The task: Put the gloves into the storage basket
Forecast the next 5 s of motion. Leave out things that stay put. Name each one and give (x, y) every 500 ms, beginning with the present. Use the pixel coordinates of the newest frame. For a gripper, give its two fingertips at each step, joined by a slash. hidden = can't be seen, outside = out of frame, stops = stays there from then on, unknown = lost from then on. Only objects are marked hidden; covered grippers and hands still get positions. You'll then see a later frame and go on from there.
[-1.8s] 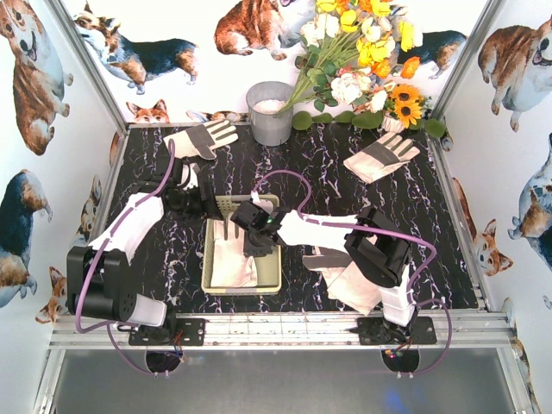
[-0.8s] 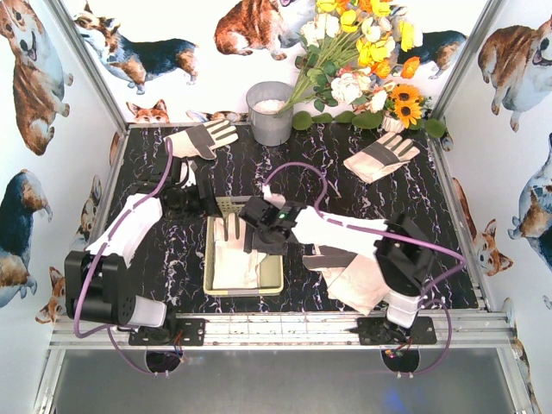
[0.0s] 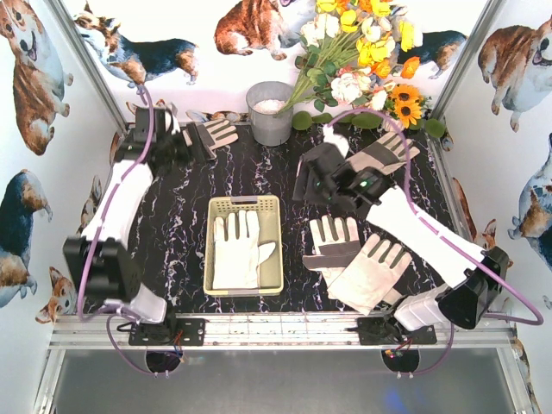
cream work glove with grey band: (201, 140) (201, 140) (201, 140) (204, 138) (209, 149) (235, 164) (247, 169) (248, 169) (248, 169) (250, 170) (265, 174)
robot's left gripper: (188, 165)/(209, 157) (197, 150)/(207, 139) (199, 155)/(204, 147) (203, 149)/(204, 149) (206, 159)/(206, 159) (248, 165)/(248, 165) (264, 168)/(269, 158) (215, 155)/(228, 142) (218, 180)/(231, 169) (224, 179)/(236, 168) (241, 182)/(253, 172)
robot's right gripper: (296, 192)/(316, 194) (321, 168)/(340, 173) (325, 162)/(343, 169) (330, 165)/(346, 172) (323, 165)/(338, 172) (313, 164)/(327, 171) (314, 169)/(325, 176) (284, 169)/(294, 177) (270, 166)/(279, 175) (268, 167)/(274, 174) (285, 176)/(285, 177)

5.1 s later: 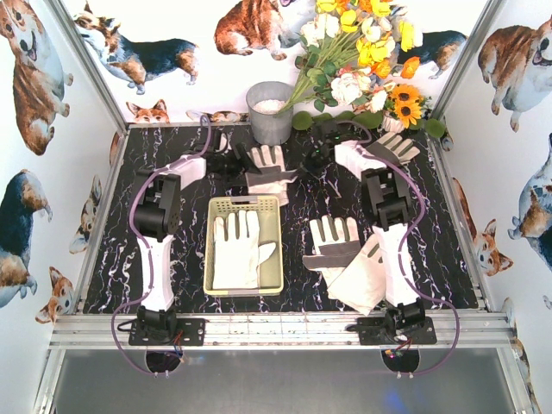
cream work glove with grey band: (269, 175) (284, 176) stops
cream work glove with grey band: (336, 254) (336, 254) (336, 254) (336, 254) (336, 254) (335, 254) (342, 229) (348, 171) (321, 142) (301, 134) (296, 133)
cream work glove: (370, 275) (370, 275) (370, 275) (370, 275) (370, 275) (369, 272) (378, 254) (399, 238) stops
robot's left gripper: (249, 184)/(261, 174) (265, 186)/(277, 177) (256, 176)/(272, 167) (249, 173)/(267, 166) (237, 176)/(256, 170) (234, 178)/(253, 172) (239, 160)/(258, 154) (263, 142)/(277, 136) (272, 141)/(282, 135) stops
robot's right gripper: (294, 177)/(294, 177) (310, 180)/(311, 180) (314, 166)/(326, 172) (343, 219)/(358, 223) (347, 237)/(361, 242) (348, 240)/(349, 240) (358, 204)/(358, 204) (363, 161)/(363, 161) (336, 132)/(336, 132) (321, 125)/(321, 125) (316, 125)/(317, 125)

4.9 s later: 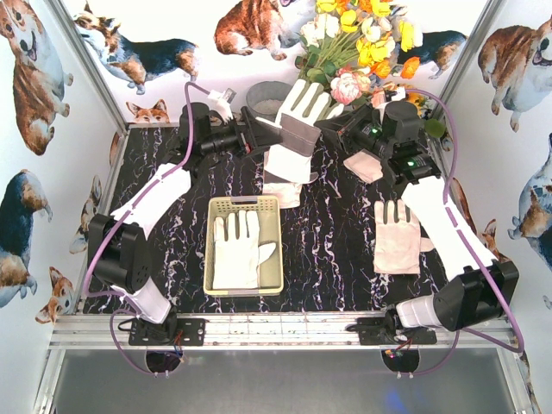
cream work glove with grey band: (297, 132) (294, 137) (286, 144) (252, 154) (250, 160) (257, 162) (271, 168) (281, 171) stops
robot's left gripper: (271, 148)/(282, 139) (278, 141)/(280, 139) (271, 141)/(271, 141) (243, 143)/(243, 143) (250, 151)/(250, 151) (257, 157)/(257, 157) (267, 161)/(267, 161) (287, 166)/(297, 165) (281, 155)/(305, 155) (247, 149)/(267, 140) (255, 179)/(268, 170)
robot's right gripper: (318, 124)/(318, 124) (316, 126)/(316, 126) (314, 129)/(323, 143) (322, 142)/(341, 153) (329, 148)/(353, 154) (326, 149)/(349, 155) (322, 155)/(344, 161) (323, 160)/(344, 166) (321, 158)/(344, 164) (307, 164)/(326, 173) (296, 179)/(309, 189)

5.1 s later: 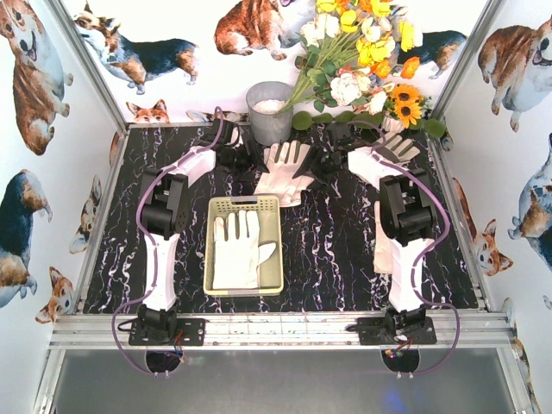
robot's left gripper: (257, 179)/(268, 172) (261, 180)/(267, 176) (264, 177)/(264, 177) (265, 167)/(265, 167) (267, 173)/(267, 173) (268, 180)/(268, 180) (262, 183)/(269, 179) (260, 167)/(272, 160) (262, 175)/(270, 170) (264, 176)/(268, 174) (263, 177)/(265, 176)
robot's right gripper: (295, 177)/(307, 187) (294, 174)/(300, 180) (295, 178)/(295, 178) (296, 159)/(296, 159) (300, 166)/(300, 166) (300, 170)/(300, 170) (297, 168)/(304, 171) (300, 164)/(313, 171) (310, 166)/(324, 178) (304, 166)/(316, 178) (295, 166)/(306, 177)

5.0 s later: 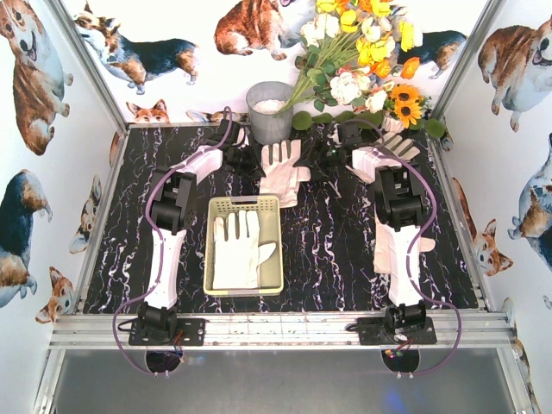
cream work glove with grey band: (281, 175) (281, 176) (283, 178) (296, 182) (315, 184) (303, 152) (292, 124) (289, 128) (286, 138) (270, 169) (248, 214)
cream work glove with grey band: (281, 170) (280, 171) (282, 174) (294, 178) (312, 176) (300, 145) (290, 121) (288, 125) (285, 135) (269, 166) (246, 211)
robot's left gripper: (263, 177)/(265, 176) (263, 177)/(265, 176) (262, 177)/(264, 176) (247, 178)/(262, 171) (255, 166)/(269, 155) (275, 145)/(277, 130) (287, 139)/(283, 125) (285, 134)/(285, 131) (281, 137)/(281, 137) (266, 170)/(266, 170) (245, 218)/(245, 218)
robot's right gripper: (294, 166)/(305, 177) (289, 168)/(298, 178) (290, 177)/(292, 179) (306, 179)/(308, 180) (319, 169)/(321, 170) (310, 136)/(311, 138) (300, 111)/(300, 113) (300, 120)/(300, 121) (301, 134)/(303, 135) (284, 165)/(286, 166) (262, 211)/(265, 212)

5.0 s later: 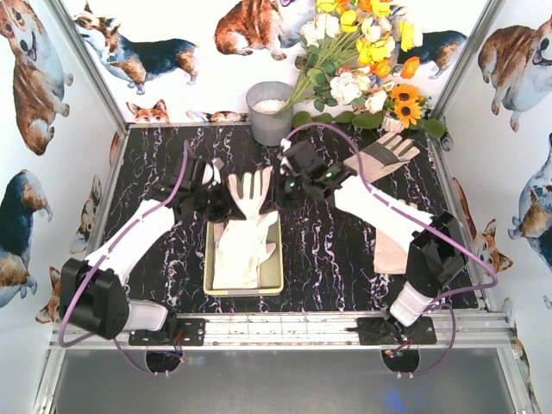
cream work glove with grey band: (247, 217) (241, 236) (240, 243) stops
cream work glove with grey band: (245, 214) (239, 234) (238, 241) (240, 244) (241, 245) (238, 245) stops
robot's left gripper: (245, 218)/(245, 218) (239, 238)/(239, 238) (236, 245)/(236, 245) (229, 248)/(235, 247) (212, 232)/(232, 230) (205, 245)/(228, 240) (211, 246)/(232, 241) stops
robot's right gripper: (262, 211)/(265, 212) (253, 230)/(256, 230) (252, 238)/(256, 238) (255, 243)/(258, 243) (257, 245)/(260, 245) (252, 244)/(255, 243) (246, 243)/(249, 243) (242, 244)/(245, 244) (239, 243)/(242, 243) (246, 247)/(249, 247) (238, 241)/(241, 243)

